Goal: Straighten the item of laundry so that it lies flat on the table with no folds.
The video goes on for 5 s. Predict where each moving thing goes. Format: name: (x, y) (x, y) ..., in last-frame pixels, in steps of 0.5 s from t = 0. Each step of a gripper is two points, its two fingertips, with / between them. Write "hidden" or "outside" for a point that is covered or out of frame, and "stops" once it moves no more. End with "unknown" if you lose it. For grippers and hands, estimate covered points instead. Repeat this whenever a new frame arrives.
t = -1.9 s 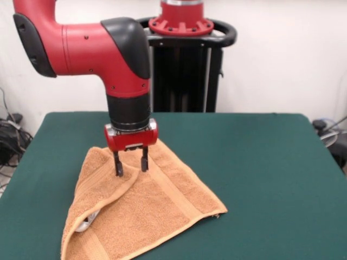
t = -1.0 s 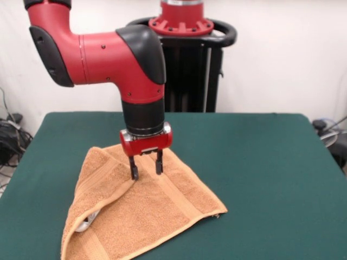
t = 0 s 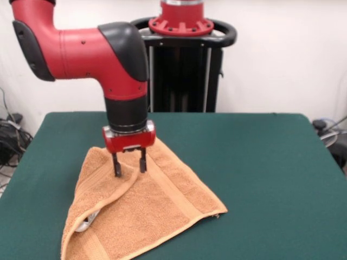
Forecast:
gripper: (144, 170)/(128, 174) (131, 163)/(113, 167) (135, 158)/(118, 161) (151, 161)/(135, 165) (160, 165)/(145, 170) (160, 165)/(145, 170) (159, 166)/(144, 171) (157, 169)/(142, 174) (157, 169)/(141, 174) (156, 169)/(141, 175) (152, 171)/(137, 177)

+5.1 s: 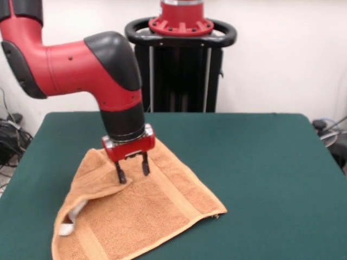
orange towel: (133, 201) (127, 202) (125, 202) (125, 202) (125, 202) (125, 202) (125, 202) (125, 202) (125, 202) stops
gripper: (147, 173)/(131, 180) (103, 185)/(86, 193) (65, 191)/(45, 199) (61, 189)/(40, 197) (118, 179)/(102, 189) (169, 178)/(156, 188) (164, 182)/(151, 192) (161, 194)/(148, 203) (161, 194)/(147, 203) (160, 195)/(145, 204) (158, 194)/(143, 203)

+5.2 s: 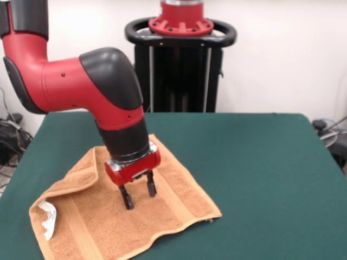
gripper: (154, 194)/(139, 204) (138, 193)/(122, 202) (130, 190)/(113, 199) (123, 188)/(106, 197) (117, 187)/(99, 195) (116, 186)/(98, 194) (144, 188)/(128, 196) (195, 182)/(183, 190) (203, 180)/(191, 187) (202, 182)/(190, 189) (194, 188)/(194, 188)

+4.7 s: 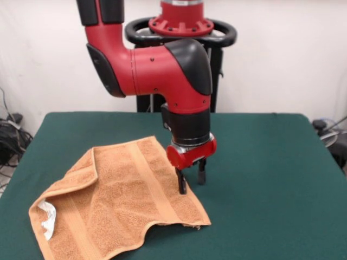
gripper: (202, 182)/(190, 189) (194, 187)/(194, 187) (194, 188)/(194, 188) (197, 186)/(197, 186) (214, 169)/(214, 169) (225, 149)/(223, 150) (227, 148)/(214, 153) (223, 151)/(211, 156) (221, 152)/(208, 157) (206, 151)/(192, 156) (199, 153)/(184, 157)

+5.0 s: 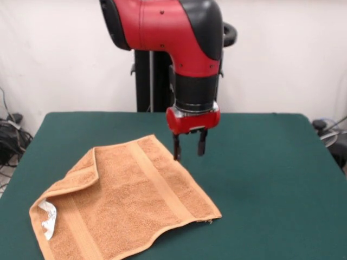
orange towel: (121, 202) (121, 202) (121, 202) (124, 203) (124, 203) (126, 203) (145, 195) (162, 187) (178, 177) (185, 172) (186, 172)
gripper: (199, 153)/(184, 157) (191, 177)/(175, 181) (188, 189)/(173, 194) (185, 191)/(181, 193) (183, 192)/(183, 192) (185, 190)/(185, 190) (196, 181)/(196, 181) (208, 165)/(208, 165) (216, 149)/(216, 149) (231, 130)/(219, 134) (231, 126)/(219, 130)

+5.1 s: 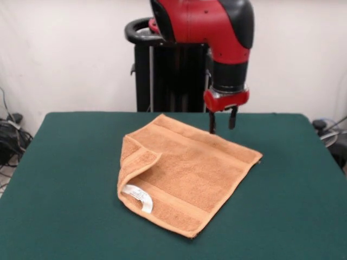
gripper: (231, 126)/(218, 130) (220, 140)/(207, 143) (206, 157)/(192, 160) (203, 160)/(188, 163) (201, 158)/(187, 162) (193, 156)/(178, 160) (184, 156)/(168, 159) (182, 163)/(166, 166) (184, 165)/(169, 168) (180, 164)/(165, 168) (155, 163)/(139, 165)

